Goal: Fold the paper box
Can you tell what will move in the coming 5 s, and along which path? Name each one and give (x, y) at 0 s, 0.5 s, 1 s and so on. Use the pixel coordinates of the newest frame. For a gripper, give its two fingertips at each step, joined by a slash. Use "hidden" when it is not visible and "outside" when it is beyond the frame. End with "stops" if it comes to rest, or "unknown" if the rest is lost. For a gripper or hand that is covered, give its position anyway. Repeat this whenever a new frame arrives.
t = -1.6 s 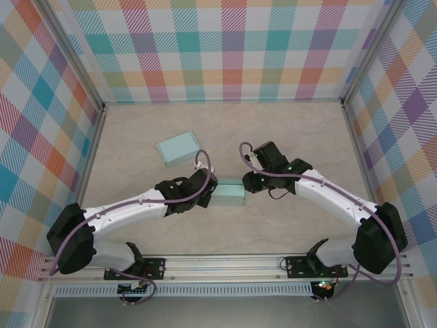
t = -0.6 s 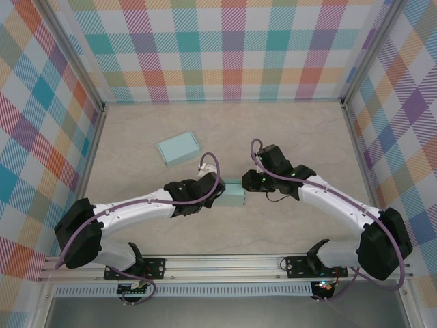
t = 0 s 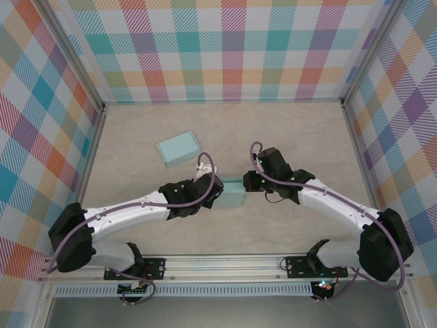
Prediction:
light blue paper box: (225, 193) (224, 195) (223, 197) (222, 200) (226, 192) (230, 186) stops
robot's left gripper: (201, 185)/(209, 188) (193, 181)/(205, 185) (199, 182)/(205, 184) (200, 188)/(201, 188) (206, 183)/(207, 183) (210, 175)/(218, 177) (209, 171)/(228, 176) (201, 169)/(217, 168) (203, 175)/(217, 173) (204, 177)/(217, 174) (205, 178)/(216, 176)
robot's right gripper: (244, 181)/(245, 181) (244, 184)/(245, 184) (242, 185)/(243, 185) (240, 185)/(241, 185) (246, 181)/(247, 181) (251, 174)/(251, 174) (250, 175)/(250, 175) (249, 175)/(250, 175) (243, 181)/(257, 177) (238, 168)/(256, 167) (242, 176)/(255, 177)

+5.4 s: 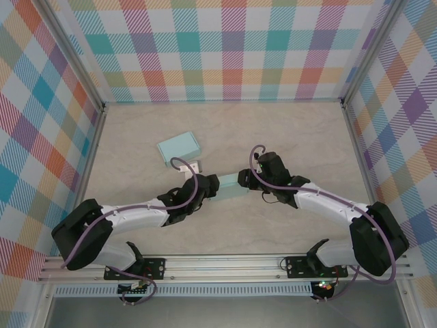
robot's left gripper: (204, 179)/(213, 177) (193, 187)/(205, 184) (193, 191)/(207, 187) (197, 187)/(209, 183) (203, 186)/(209, 184) (203, 186)/(207, 185) (202, 185)/(207, 183) (204, 183)/(207, 182) (204, 183)/(206, 182) (193, 185)/(198, 184) (195, 172)/(215, 187)
robot's right gripper: (241, 176)/(250, 177) (241, 176)/(249, 177) (242, 175)/(250, 176) (242, 175)/(250, 176) (243, 175)/(251, 176) (246, 174)/(256, 177) (245, 176)/(254, 179) (249, 180)/(251, 180) (249, 179)/(251, 180) (246, 171)/(255, 173) (247, 167)/(266, 169)

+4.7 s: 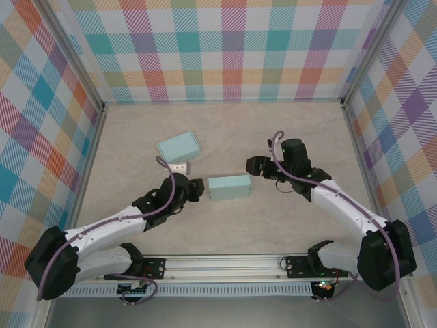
light blue paper box: (229, 187) (229, 187) (230, 185) (230, 182) (230, 174) (231, 157) (231, 149) stops
robot's left gripper: (192, 181)/(200, 181) (205, 168)/(221, 189) (221, 169)/(227, 190) (223, 175)/(226, 188) (224, 170)/(226, 179) (223, 155)/(226, 163) (227, 145)/(229, 152) (228, 146)/(230, 157) (226, 139)/(230, 160) (224, 149)/(229, 172) (211, 154)/(221, 178)
robot's right gripper: (246, 164)/(257, 166) (252, 166)/(271, 168) (260, 164)/(281, 166) (262, 165)/(283, 168) (264, 165)/(286, 167) (269, 165)/(291, 167) (275, 166)/(299, 168) (281, 169)/(305, 171) stops

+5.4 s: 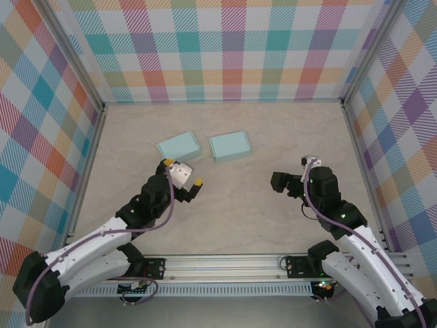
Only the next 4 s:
robot's left gripper: (175, 162)/(197, 178) (144, 174)/(171, 177) (128, 175)/(154, 171) (138, 167)/(163, 166) (141, 167)/(164, 166) (140, 160)/(163, 159) stops
robot's right gripper: (275, 174)/(299, 176) (275, 176)/(299, 179) (279, 173)/(304, 171) (295, 165)/(320, 166) (294, 161)/(318, 161) (287, 161)/(310, 159) (289, 153)/(311, 153) stops

